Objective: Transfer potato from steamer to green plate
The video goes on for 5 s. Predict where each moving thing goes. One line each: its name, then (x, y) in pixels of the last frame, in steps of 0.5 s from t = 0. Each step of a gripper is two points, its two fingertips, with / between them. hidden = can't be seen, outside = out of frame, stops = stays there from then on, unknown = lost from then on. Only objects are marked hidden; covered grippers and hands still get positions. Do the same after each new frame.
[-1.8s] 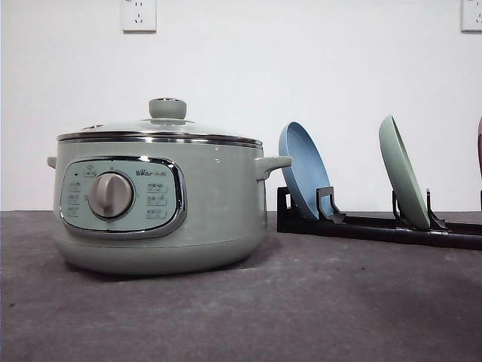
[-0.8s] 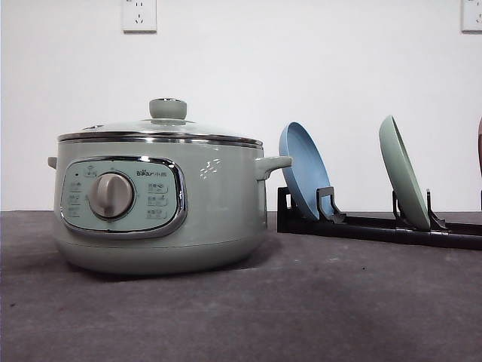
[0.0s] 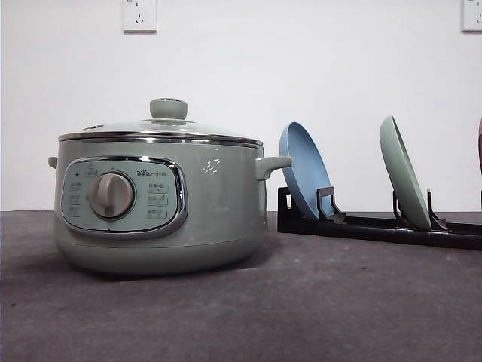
green plate: (404, 173) (404, 173) (404, 173) (404, 173) (404, 173) (404, 173) (404, 173) (405, 173) (404, 170) (408, 119) (426, 54)
right gripper: outside outside outside outside outside (360, 85)/(414, 113) (364, 107)/(403, 126) (375, 120)/(395, 126) (380, 120)/(392, 119) (380, 67)/(394, 65) outside

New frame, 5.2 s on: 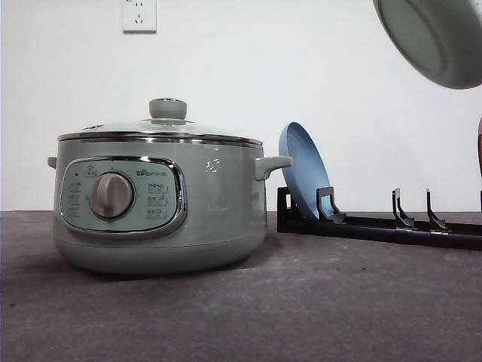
green plate: (435, 32) (443, 17) (440, 42) (418, 151) (408, 264) (402, 300) (398, 300) stops
right gripper: outside outside (407, 14)/(419, 5) (378, 129)/(394, 115) (351, 285)/(372, 266) (332, 318)/(369, 287) (320, 276)/(390, 214) outside outside outside outside

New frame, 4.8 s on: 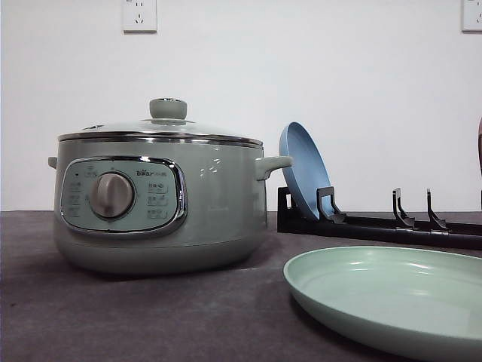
glass steamer lid: (161, 129) (161, 129) (161, 129) (161, 129) (161, 129) (161, 129) (161, 129) (162, 129) (165, 113) (162, 69) (120, 61)
left gripper: outside outside outside (86, 27)/(130, 0) (122, 74)/(178, 52) (144, 108)/(203, 96) (151, 114)/(202, 105) (153, 114)/(195, 109) (156, 96)/(190, 95) (151, 45)/(186, 44) (110, 36)/(145, 38)

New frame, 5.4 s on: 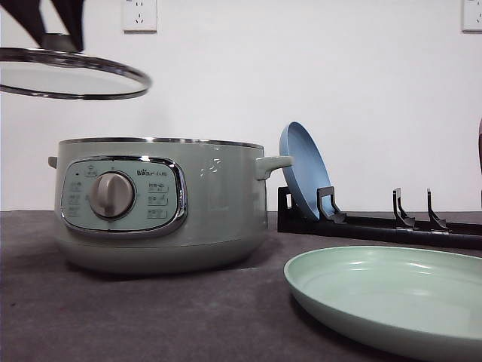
glass steamer lid: (54, 71) (26, 72) stops
brown potato: hidden hidden hidden hidden hidden hidden hidden hidden (232, 51) (288, 35) (393, 5)
left gripper: (44, 47)/(81, 51) (14, 49)/(51, 53) (10, 50)/(47, 54) stops
right gripper: outside outside outside outside (191, 35)/(233, 75) (172, 81)/(215, 111) (144, 160)/(183, 170) (153, 175)/(178, 177) (196, 91)/(224, 90) outside outside

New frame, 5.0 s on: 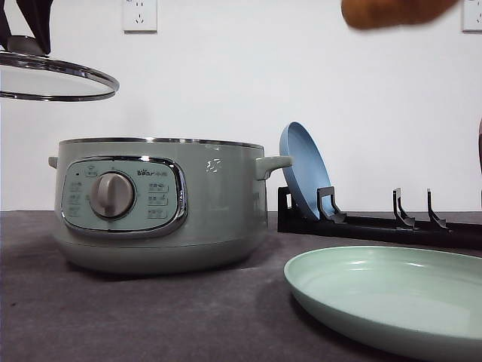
glass steamer lid: (23, 72) (26, 72) (32, 72) (39, 72) (40, 72) (42, 72) (52, 71) (113, 64) (135, 78) (145, 97) (154, 115)
brown potato: (400, 3) (421, 166) (426, 241) (429, 267) (431, 275) stops
left gripper: (10, 50)/(48, 54) (13, 50)/(52, 54) (20, 50)/(59, 54) (28, 50)/(65, 53) (29, 50)/(66, 53) (30, 50)/(68, 53) (41, 48)/(79, 52) (102, 35)/(140, 37) (125, 50)/(163, 51) (136, 72)/(173, 73) (147, 95)/(184, 96)
right gripper: outside (391, 173)/(437, 167) (394, 246)/(438, 238) (399, 273)/(446, 263) (385, 132)/(451, 153) outside outside outside outside outside outside

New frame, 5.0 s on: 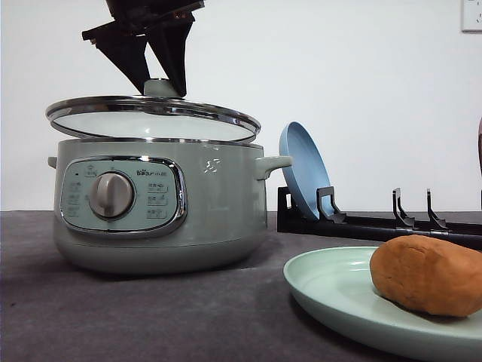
glass steamer lid: (154, 115) (160, 122) (163, 129) stops
left gripper: (147, 95)/(184, 96) (152, 104)/(187, 104) (156, 114)/(190, 113) (155, 116)/(191, 115) (148, 105)/(191, 101) (123, 57)/(183, 41) outside outside outside outside outside

